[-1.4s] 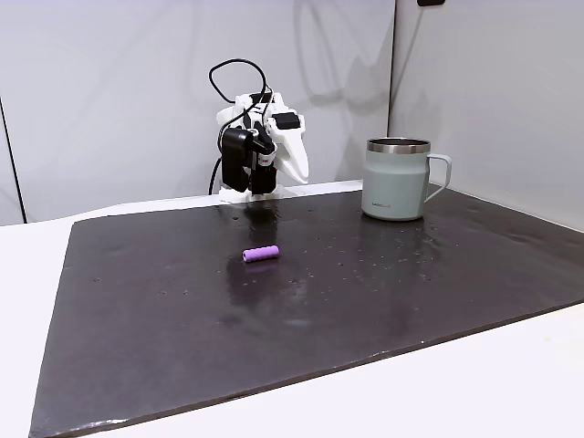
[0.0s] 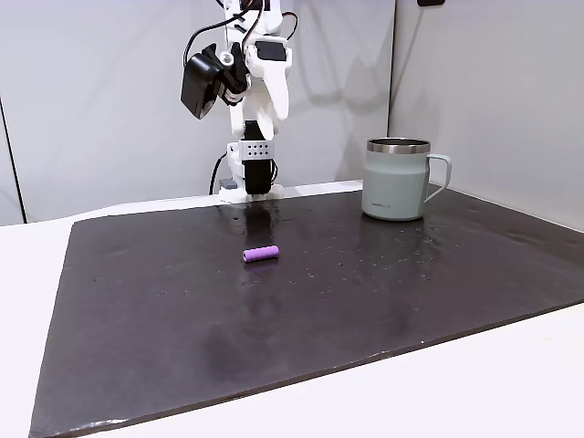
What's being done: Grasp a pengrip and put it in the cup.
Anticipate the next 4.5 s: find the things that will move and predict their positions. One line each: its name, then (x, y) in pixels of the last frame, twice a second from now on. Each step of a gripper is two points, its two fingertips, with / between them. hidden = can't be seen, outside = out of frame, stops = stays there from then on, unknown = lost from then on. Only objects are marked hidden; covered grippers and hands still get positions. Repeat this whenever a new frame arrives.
purple pen grip: (261, 254) (261, 254) (261, 254) (261, 254) (257, 252) (255, 240) (274, 191) (308, 121) (362, 102) (392, 113)
white robot gripper: (283, 119)/(269, 139) (282, 164)/(263, 176) (280, 209)/(258, 213) (279, 255)/(252, 250) (262, 255)/(251, 250) (256, 244)/(249, 238) (276, 195)/(269, 189) (311, 123)/(303, 119) (367, 103)/(357, 101) (398, 113)/(387, 113)

